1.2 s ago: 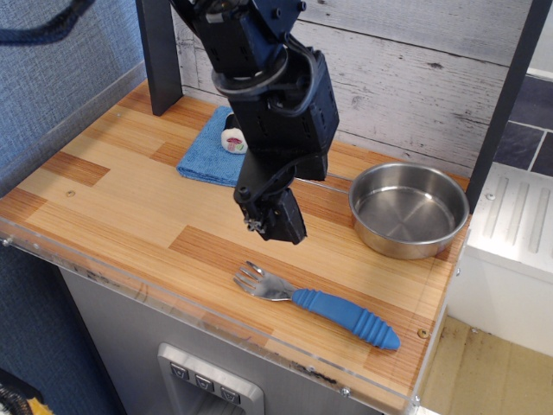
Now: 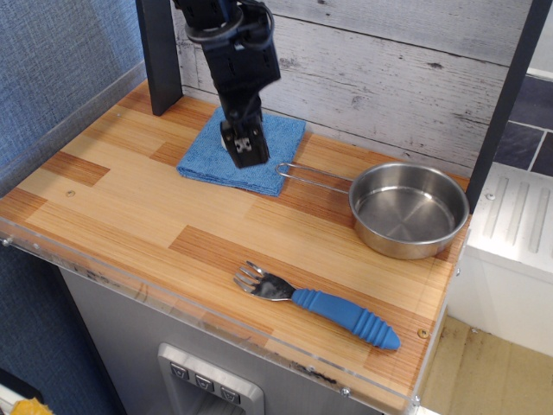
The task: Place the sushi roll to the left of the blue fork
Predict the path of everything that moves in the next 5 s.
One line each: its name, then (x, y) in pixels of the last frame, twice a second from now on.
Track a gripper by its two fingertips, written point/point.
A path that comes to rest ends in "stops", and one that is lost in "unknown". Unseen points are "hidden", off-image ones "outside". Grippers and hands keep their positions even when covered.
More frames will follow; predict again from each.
sushi roll: (239, 133) (239, 133) (240, 132) (240, 133) (242, 131) (237, 125) (226, 116) (206, 191) (192, 236) (189, 249) (186, 253)
black robot gripper: (253, 163)/(253, 120) (247, 153)/(248, 122) (242, 143)/(244, 124) (239, 140)/(242, 125) (241, 137)/(243, 122) (233, 129)/(237, 113) (219, 123)/(227, 104) (197, 199)/(207, 179) (185, 246)/(195, 224) (180, 261)/(194, 226) (179, 251)/(195, 201)

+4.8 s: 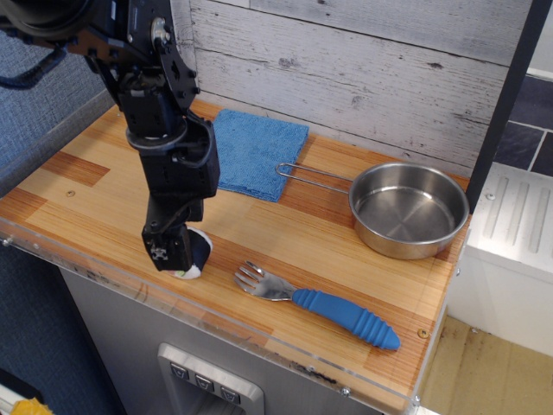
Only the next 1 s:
black robot gripper: (176, 268)/(193, 219) (183, 226)/(199, 176) (179, 182)/(194, 126)

